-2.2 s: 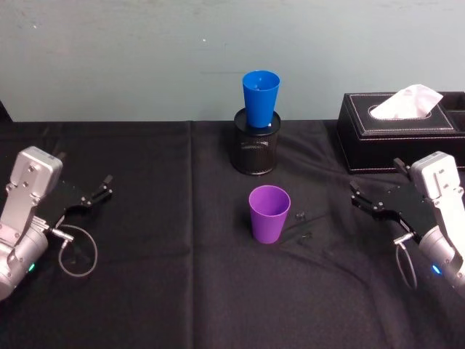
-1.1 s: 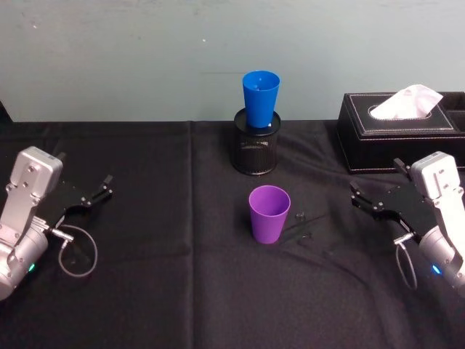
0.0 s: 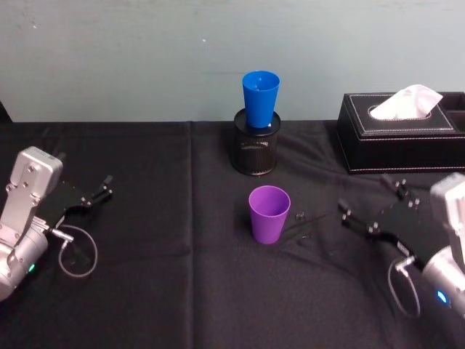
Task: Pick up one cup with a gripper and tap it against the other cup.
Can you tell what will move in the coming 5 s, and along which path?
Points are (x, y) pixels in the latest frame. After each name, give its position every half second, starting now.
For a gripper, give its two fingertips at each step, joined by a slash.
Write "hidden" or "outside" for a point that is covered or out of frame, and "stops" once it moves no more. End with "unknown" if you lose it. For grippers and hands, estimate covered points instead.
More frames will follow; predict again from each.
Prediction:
purple plastic cup: (269, 214) (269, 214) (269, 214) (269, 214) (268, 213) (268, 212) (267, 212) (268, 203) (270, 170) (276, 146) (275, 148)
robot's right gripper: (340, 206)/(380, 182) (295, 251)/(329, 220) (268, 240)/(300, 212) (251, 222)/(284, 197) (244, 215)/(277, 190) (244, 212)/(277, 187) (247, 209)/(274, 189) (247, 198)/(271, 179) (247, 163)/(274, 144) (253, 138)/(281, 120) (252, 140)/(280, 122)

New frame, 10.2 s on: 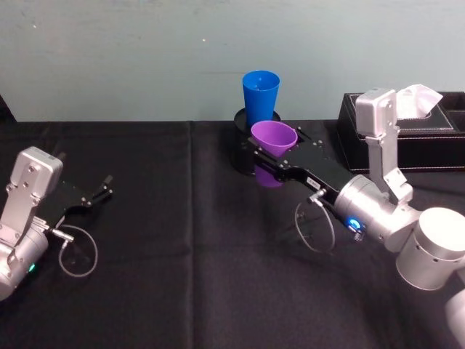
purple plastic cup: (272, 153) (261, 139) (257, 124) (255, 115) (256, 105) stops
robot's right gripper: (251, 143)/(277, 127) (241, 128)/(267, 114) (237, 113)/(263, 101) (236, 103)/(262, 92) (236, 95)/(263, 83) (236, 90)/(263, 79) stops

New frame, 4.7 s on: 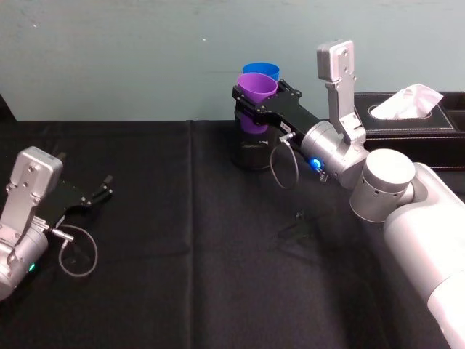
purple plastic cup: (256, 102) (256, 102) (256, 102) (256, 102) (258, 112) (264, 157) (270, 184) (277, 205) (278, 212) stops
robot's right gripper: (237, 91)/(263, 80) (237, 91)/(263, 80) (237, 91)/(263, 80) (237, 91)/(263, 80) (236, 97)/(263, 85) (243, 149)/(270, 133) (256, 186)/(282, 168) (258, 202)/(285, 186) (258, 204)/(284, 189) (257, 206)/(285, 189) (253, 208)/(290, 187)

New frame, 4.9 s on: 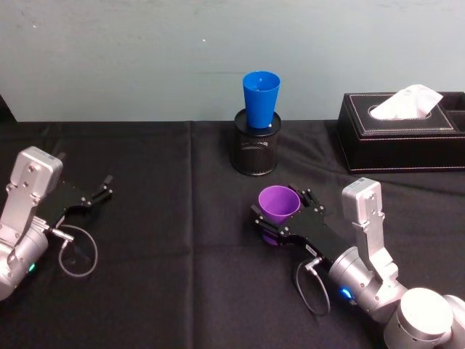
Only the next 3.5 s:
robot's right gripper: (254, 209)/(290, 188) (264, 175)/(304, 154) (324, 155)/(370, 148) (325, 167)/(369, 162) stops

